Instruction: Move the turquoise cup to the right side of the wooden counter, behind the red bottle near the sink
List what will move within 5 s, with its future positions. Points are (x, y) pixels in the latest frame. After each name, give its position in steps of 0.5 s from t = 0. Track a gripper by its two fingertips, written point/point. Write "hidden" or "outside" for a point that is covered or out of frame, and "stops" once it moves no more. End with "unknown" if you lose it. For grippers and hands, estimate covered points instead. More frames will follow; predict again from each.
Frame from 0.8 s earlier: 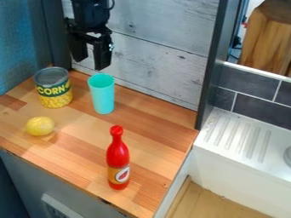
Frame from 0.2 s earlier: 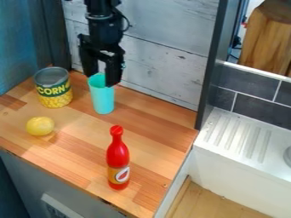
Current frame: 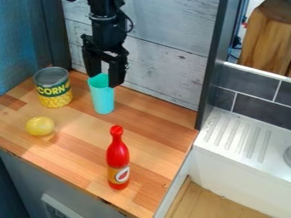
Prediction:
turquoise cup: (102, 93) (102, 93) (103, 93) (104, 94) (105, 94) (110, 93) (136, 90) (152, 112) (153, 120) (148, 123) (147, 123)
black robot gripper: (95, 76)/(115, 86) (96, 82)/(115, 92) (102, 87)/(121, 98) (105, 90)/(118, 98) (108, 94)/(115, 98) (114, 94)/(119, 97) (140, 91)/(145, 94) (156, 115)/(160, 118) (157, 125)/(161, 129) (145, 116)/(158, 127) (86, 95)/(106, 109)

